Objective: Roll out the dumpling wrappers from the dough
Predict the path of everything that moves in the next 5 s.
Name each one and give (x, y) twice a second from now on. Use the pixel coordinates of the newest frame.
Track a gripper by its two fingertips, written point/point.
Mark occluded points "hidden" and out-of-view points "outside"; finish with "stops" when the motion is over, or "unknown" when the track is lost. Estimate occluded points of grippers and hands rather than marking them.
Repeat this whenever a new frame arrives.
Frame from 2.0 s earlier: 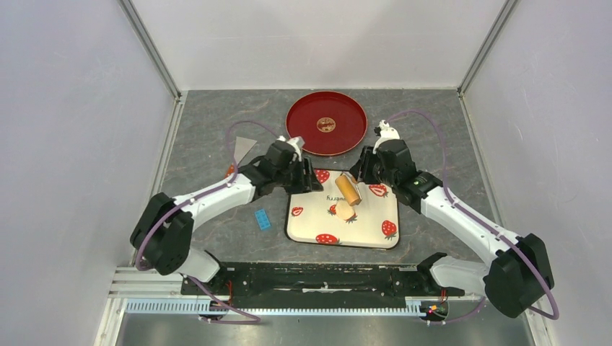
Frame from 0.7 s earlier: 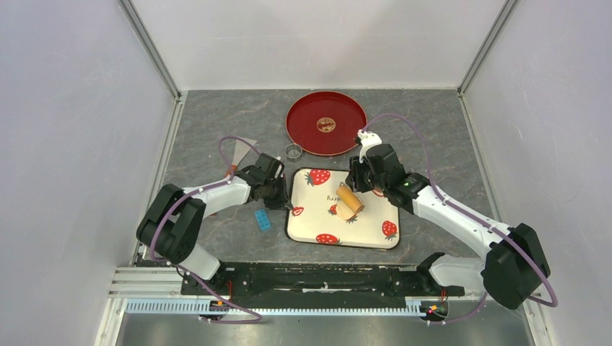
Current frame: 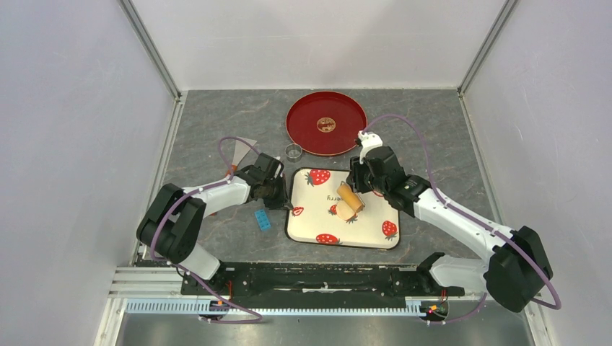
wooden dough roller: (358, 190) (357, 197) (363, 196) (368, 197) (369, 198) (364, 195) stops
robot's right gripper: (348, 179)/(355, 177) (347, 187)/(355, 185) (354, 189)/(361, 187) (359, 186)/(367, 184) (363, 187)/(371, 185) (349, 184)/(357, 182) stops

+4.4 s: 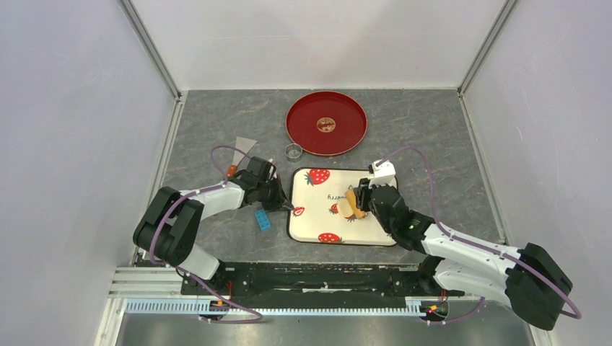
wooden dough roller: (363, 197) (361, 195) (359, 194) (356, 194) (353, 195) (352, 195) (345, 199) (339, 201) (340, 187) (354, 180) (353, 183)
robot's right gripper: (354, 188)/(362, 187) (354, 185)/(362, 183) (349, 178)/(358, 177) (344, 180)/(352, 178) (341, 179)/(349, 177) (342, 180)/(350, 179) (338, 186)/(345, 187) (327, 188)/(334, 186) (327, 172)/(335, 170) (345, 163)/(353, 162) (346, 167)/(353, 166)

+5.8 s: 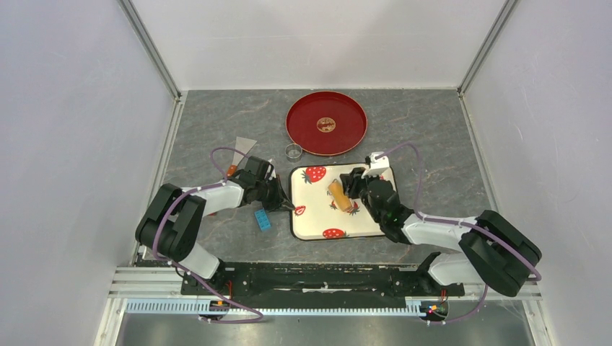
robot's right gripper: (342, 174)/(349, 173) (345, 176)/(352, 176) (350, 173)/(357, 173) (351, 173)/(358, 173) (350, 170)/(357, 171) (348, 171)/(355, 172) (345, 176)/(352, 176) (344, 177)/(351, 178) (342, 180)/(349, 180) (339, 183)/(346, 182) (338, 186)/(345, 185)

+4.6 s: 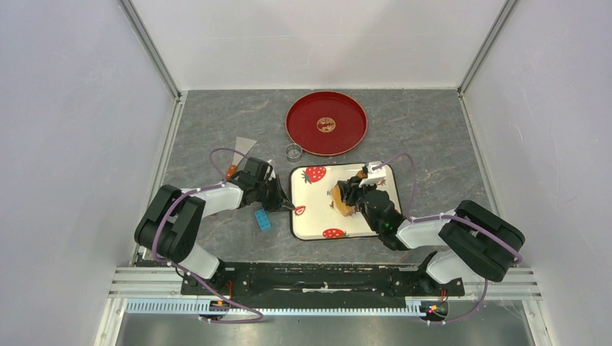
wooden dough roller: (349, 191) (347, 192) (346, 193) (342, 195) (336, 199) (332, 202) (339, 196) (353, 199) (353, 195) (350, 187) (349, 185)
robot's left gripper: (292, 209)/(292, 209) (292, 209)/(292, 209) (292, 209)/(292, 209) (292, 209)/(292, 209) (292, 209)/(292, 209) (282, 209)/(287, 207) (279, 193)/(294, 190) (289, 191)/(301, 190) (277, 207)/(287, 204) (287, 202)/(287, 202) (289, 200)/(289, 200)
robot's right gripper: (339, 184)/(346, 183) (336, 186)/(343, 184) (334, 186)/(341, 184) (331, 187)/(338, 185) (322, 197)/(328, 194) (315, 192)/(322, 189) (324, 192)/(331, 188) (337, 188)/(344, 186) (345, 178)/(352, 177) (338, 173)/(345, 171) (335, 175)/(342, 173)

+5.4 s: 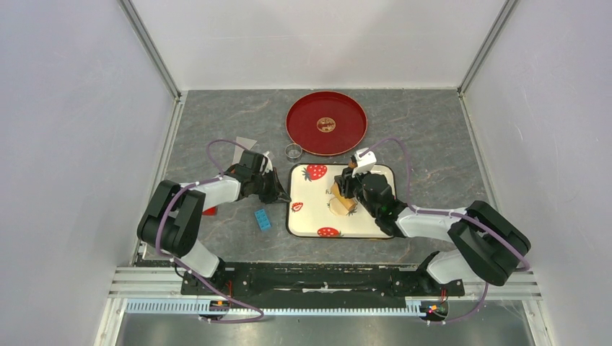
wooden dough roller: (348, 185) (349, 186) (351, 187) (352, 188) (350, 189) (354, 189) (360, 187) (360, 188) (359, 191) (352, 190) (349, 190)
robot's right gripper: (336, 175)/(343, 173) (337, 176)/(344, 174) (340, 177)/(347, 175) (341, 178)/(348, 176) (335, 181)/(342, 179) (342, 181)/(349, 180) (351, 178)/(358, 177) (349, 177)/(356, 176) (348, 181)/(356, 179) (341, 177)/(348, 175) (336, 179)/(344, 177)

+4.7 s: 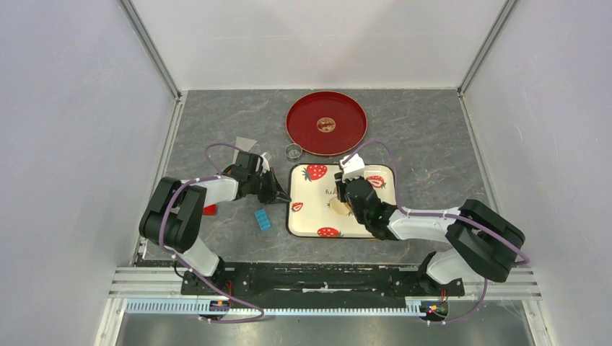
wooden dough roller: (348, 189) (350, 190) (345, 193) (344, 193) (344, 194) (345, 195) (344, 196) (344, 197) (342, 198) (330, 201) (324, 203)
robot's right gripper: (337, 178)/(344, 175) (338, 180)/(345, 178) (335, 183)/(342, 181) (335, 185)/(342, 184) (334, 186)/(341, 184) (334, 187)/(341, 186) (334, 189)/(341, 188) (332, 190)/(339, 190) (330, 191)/(336, 190) (320, 197)/(326, 195) (308, 197)/(314, 193)

